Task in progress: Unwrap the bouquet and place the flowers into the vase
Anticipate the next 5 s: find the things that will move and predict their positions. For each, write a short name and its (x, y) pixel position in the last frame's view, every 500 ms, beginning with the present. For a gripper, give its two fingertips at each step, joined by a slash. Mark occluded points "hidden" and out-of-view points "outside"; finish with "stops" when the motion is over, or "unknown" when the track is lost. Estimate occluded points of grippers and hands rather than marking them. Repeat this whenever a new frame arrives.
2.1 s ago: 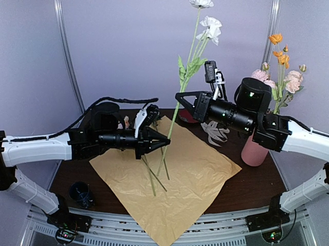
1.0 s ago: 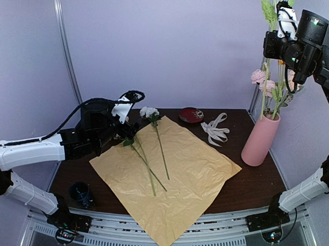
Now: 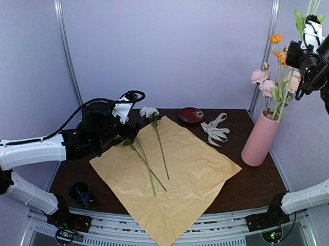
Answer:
white poppy stem: (301, 44) (304, 43) (303, 48) (299, 58) (293, 72) (288, 85) (286, 85) stops
robot's left gripper: (122, 105)/(142, 119) (123, 106)/(143, 120) (124, 108)/(144, 122) (125, 109)/(144, 124) (126, 111)/(145, 125) (127, 112)/(146, 126) (129, 111)/(148, 125) (132, 110)/(151, 124) (121, 109)/(142, 117) (107, 116)/(128, 122) (106, 121)/(127, 128)
robot's right gripper: (298, 47)/(299, 47) (303, 45)/(304, 46) (299, 49)/(300, 49) (291, 65)/(292, 66) (280, 98)/(281, 98) (266, 101)/(282, 106) (251, 113)/(266, 113) (251, 107)/(263, 105) (193, 120)/(204, 116) (157, 140)/(168, 138) (156, 130)/(165, 129)

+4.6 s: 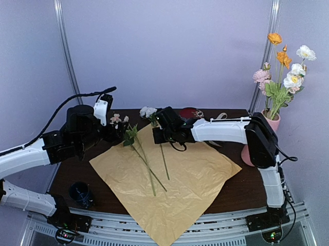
white rose stem: (156, 133) (156, 133) (155, 133) (155, 133) (162, 96) (171, 74) (182, 68) (192, 66) (198, 67) (219, 58) (246, 45)
robot's left gripper: (107, 117)/(127, 123) (106, 122)/(127, 128) (108, 123)/(128, 130) (107, 123)/(128, 130) (122, 107)/(137, 116) (162, 111)/(164, 124) (177, 125)/(177, 134) (179, 134)/(179, 135) (178, 137)/(178, 137) (178, 139)/(178, 139) (157, 115)/(169, 130)
robot's right gripper: (155, 135)/(166, 133) (156, 132)/(165, 131) (155, 136)/(161, 136) (157, 135)/(158, 135) (160, 83)/(160, 83) (170, 93)/(171, 93) (178, 85)/(179, 86) (187, 81)/(192, 83) (189, 79)/(199, 81) (188, 82)/(191, 83) (232, 43)/(233, 43)

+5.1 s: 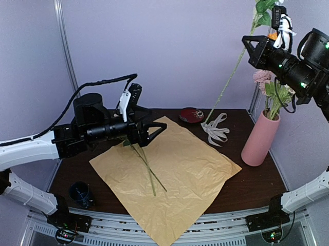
white rose stem: (249, 44) (275, 42) (275, 45) (278, 45) (279, 46) (278, 47) (272, 51) (276, 49) (270, 55) (268, 64) (266, 73)
robot's left gripper: (153, 112)/(166, 126) (152, 116)/(167, 129) (155, 121)/(169, 134) (157, 123)/(171, 137) (159, 126)/(173, 139) (159, 126)/(173, 139) (159, 126)/(173, 140) (159, 125)/(174, 138) (161, 127)/(174, 140) (161, 128)/(175, 141) (162, 130)/(176, 142)
robot's right gripper: (244, 39)/(245, 39) (278, 29)/(279, 29) (274, 42)/(275, 42) (276, 41)/(278, 41) (279, 43)/(280, 43) (277, 38)/(279, 38) (272, 46)/(273, 46) (278, 42)/(280, 42) (269, 64)/(271, 64) (270, 79)/(271, 79) (268, 93)/(271, 93)

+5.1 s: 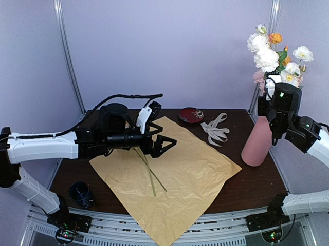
white rose stem: (266, 74) (262, 81) (259, 86) stops
peach poppy stem: (135, 146) (135, 146) (135, 146) (135, 146) (135, 146) (135, 146) (135, 147) (137, 119) (149, 83) (165, 70) (180, 67)
robot's left gripper: (162, 130)/(176, 142) (162, 130)/(175, 142) (149, 126)/(165, 137) (132, 134)/(151, 138) (122, 144)/(137, 141) (106, 137)/(122, 136) (106, 143)/(122, 143) (105, 139)/(121, 140) (124, 114)/(131, 123) (169, 131)/(170, 145) (184, 145)/(184, 147)
robot's right gripper: (267, 94)/(271, 94) (261, 93)/(278, 93) (241, 101)/(253, 96) (231, 105)/(235, 98) (170, 121)/(181, 117) (145, 145)/(154, 144) (138, 147)/(144, 148) (144, 138)/(145, 138) (150, 104)/(151, 104) (172, 100)/(173, 100) (181, 98)/(182, 98)

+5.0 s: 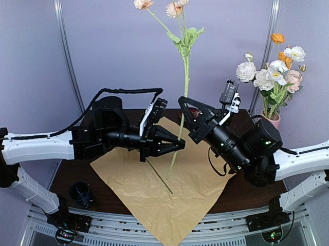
peach poppy stem: (181, 67) (191, 68) (201, 69) (258, 56) (299, 51) (306, 52) (314, 53) (317, 55) (317, 58) (316, 61) (315, 64)
robot's left gripper: (184, 146)/(184, 146) (187, 151)/(186, 152) (190, 152)/(190, 157) (171, 128)/(182, 150) (172, 129)/(183, 150) (174, 131)/(185, 152) (173, 134)/(184, 154) (174, 135)/(185, 155) (175, 136)/(186, 155) (176, 138)/(187, 157) (176, 140)/(187, 159)
robot's right gripper: (182, 98)/(183, 98) (200, 64)/(209, 68) (198, 80)/(199, 80) (264, 52)/(265, 52) (306, 55)/(307, 56) (297, 45)/(299, 45) (309, 48)/(311, 49) (321, 43)/(323, 44) (308, 38)/(310, 39) (315, 48)/(317, 49) (317, 59)/(318, 60)

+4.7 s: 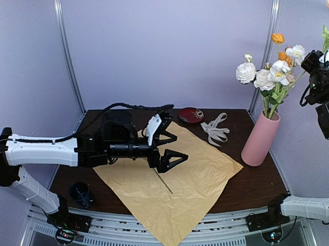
white poppy stem: (281, 84) (284, 87) (287, 90) (289, 93) (290, 94) (289, 90) (285, 88) (290, 92) stops
white rose stem: (260, 88) (262, 90) (264, 92) (266, 93) (266, 94) (268, 92) (267, 93) stops
peach poppy stem: (316, 61) (314, 65) (312, 69) (310, 74) (304, 85) (300, 101) (300, 110) stops
robot's left gripper: (177, 139)/(187, 158) (176, 141)/(187, 159) (176, 141)/(187, 159) (177, 142)/(188, 160) (178, 144)/(189, 162) (179, 144)/(189, 162) (179, 146)/(190, 164) (176, 144)/(189, 160) (146, 146)/(165, 149) (134, 157)/(150, 152) (140, 159)/(150, 156)
robot's right gripper: (315, 52)/(317, 53) (317, 58)/(318, 59) (320, 57)/(321, 58) (308, 74)/(309, 75) (297, 94)/(298, 95) (285, 110)/(288, 111) (282, 112)/(287, 115) (274, 115)/(290, 123) (249, 131)/(260, 135) (226, 148)/(236, 149) (203, 154)/(215, 154)

